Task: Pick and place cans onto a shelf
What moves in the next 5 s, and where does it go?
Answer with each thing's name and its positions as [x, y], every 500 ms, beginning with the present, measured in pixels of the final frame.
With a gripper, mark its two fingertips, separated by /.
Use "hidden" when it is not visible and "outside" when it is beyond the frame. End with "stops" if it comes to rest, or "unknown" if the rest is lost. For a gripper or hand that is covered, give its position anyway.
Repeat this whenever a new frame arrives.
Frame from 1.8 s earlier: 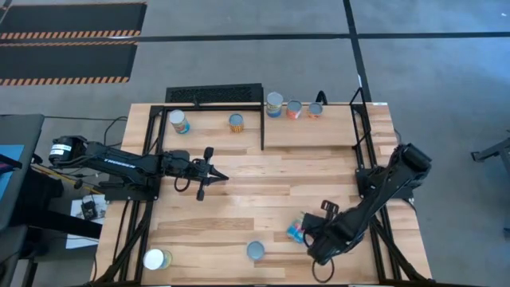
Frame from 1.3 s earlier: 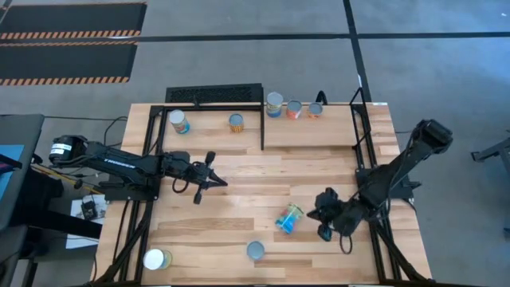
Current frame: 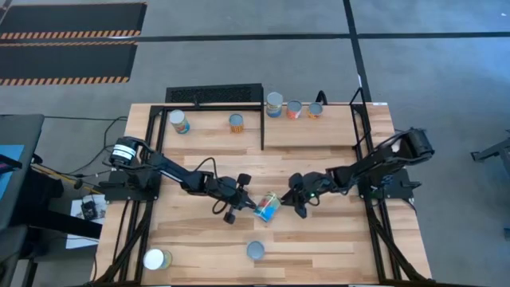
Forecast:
tall blue and green can: [267, 206] [265, 207] [264, 208] [268, 204] [276, 196] [281, 195] [286, 193] [292, 189] [296, 184] hidden hidden
robot's left gripper: [256, 206]/[256, 206] [256, 205]/[256, 205] [257, 204]/[257, 204] [255, 194]/[255, 194] [251, 188]/[251, 188] stops
robot's right gripper: [280, 204]/[280, 200] [277, 203]/[277, 200] [277, 202]/[277, 202] [278, 201]/[278, 201] [283, 197]/[283, 197] [284, 200]/[284, 199] [296, 205]/[295, 196] [294, 195]/[294, 195] [309, 169]/[309, 169] [329, 125]/[329, 125] [336, 109]/[337, 109]

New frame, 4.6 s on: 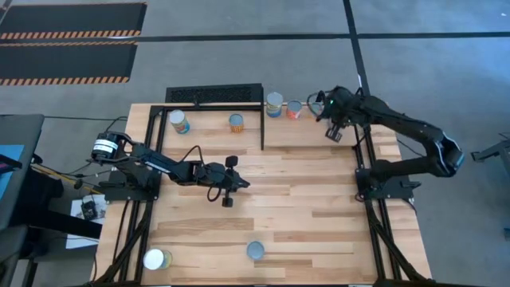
robot's left gripper: [250, 184]/[250, 184] [251, 184]/[251, 184] [251, 184]/[251, 184] [251, 185]/[251, 185] [251, 185]/[251, 185] [250, 185]/[250, 185] [251, 187]/[250, 187] [247, 184]/[246, 184] [231, 145]/[231, 145] [235, 128]/[235, 131] [235, 122]/[236, 129]
robot's right gripper: [334, 119]/[334, 119] [336, 108]/[336, 108] [335, 103]/[335, 103] [335, 104]/[336, 103] [336, 105]/[337, 103] [334, 102]/[337, 99] [314, 114]/[314, 114] [304, 147]/[304, 147] [305, 158]/[305, 158] stops

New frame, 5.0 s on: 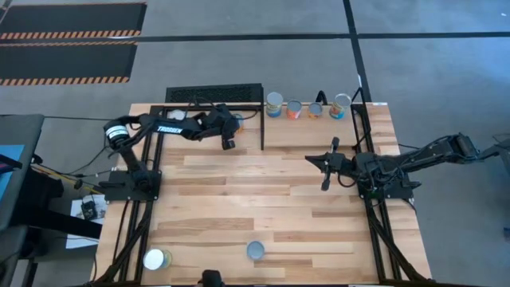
small orange striped can: [236, 123] [232, 128] [253, 173] [265, 179] [273, 176] [274, 176] [274, 176] [274, 176] [274, 176] hidden hidden
robot's left gripper: [235, 122]/[237, 129] [234, 132]/[234, 132] [248, 181]/[248, 181] [276, 187]/[276, 187] [277, 179]/[277, 180] [275, 175]/[275, 178] [251, 181]/[251, 181] [237, 179]/[237, 179] [237, 175]/[237, 176] stops
robot's right gripper: [305, 158]/[305, 157] [305, 158]/[305, 157] [305, 164]/[305, 163] [305, 168]/[305, 168] [305, 168]/[305, 168] [306, 168]/[306, 167] [292, 173]/[292, 173] [279, 182]/[280, 177] [275, 184]/[275, 174] [275, 179]/[275, 178] [284, 151]/[284, 150]

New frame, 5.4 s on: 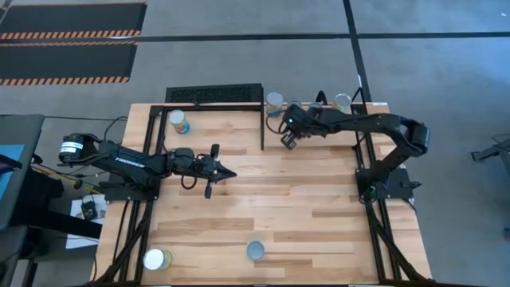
tall can with blue and yellow label: [179, 122] [179, 122] [179, 122] [179, 122] [179, 122] hidden [179, 122] [181, 121] [200, 136] [231, 162] [248, 174]
robot's left gripper: [237, 175]/[237, 175] [237, 175]/[237, 175] [237, 175]/[237, 175] [236, 175]/[236, 175] [229, 150]/[229, 150] [194, 122]/[194, 122] [181, 116]/[184, 122] [181, 118]/[182, 119] [195, 131]/[195, 131] [227, 167]/[227, 167] [249, 180]/[249, 180]
robot's right gripper: [292, 130]/[292, 129] [289, 128]/[290, 127] [288, 122]/[291, 119] [275, 149]/[275, 148] [278, 189]/[278, 188] [280, 196]/[280, 195] stops

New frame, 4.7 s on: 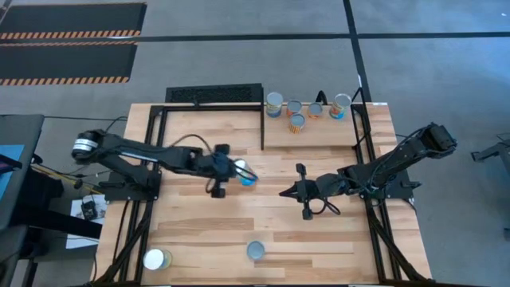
tall can with blue and yellow label: [244, 172] [250, 175] [257, 179] [256, 179] [256, 179] [256, 179] [257, 177] [265, 176] [287, 169] [306, 162] hidden
robot's left gripper: [236, 174]/[236, 174] [251, 182]/[251, 182] [251, 181]/[251, 182] [251, 183]/[249, 188] [240, 180]/[240, 182] [235, 175]/[235, 176] stops
robot's right gripper: [280, 196]/[280, 195] [280, 196]/[280, 195] [280, 196]/[280, 195] [280, 196]/[280, 195] [266, 192]/[266, 190] [255, 191]/[256, 183] [253, 184]/[254, 179] [259, 180]/[259, 180] [283, 172]/[283, 172] [305, 163]/[305, 162] [316, 154]/[316, 154]

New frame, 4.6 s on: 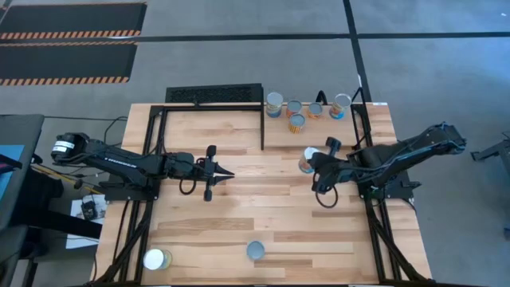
tall can with blue and yellow label: [310, 160] hidden hidden hidden hidden [342, 123] stops
robot's right gripper: [308, 162]/[308, 162] [318, 151]/[318, 151] [332, 135]/[332, 135] [339, 122]/[340, 121] [339, 119]/[339, 119] [338, 118]/[338, 118] [336, 119]/[338, 118] [336, 118]/[341, 116] [335, 119]/[338, 116] [311, 140]/[311, 139] [304, 167]/[304, 167]

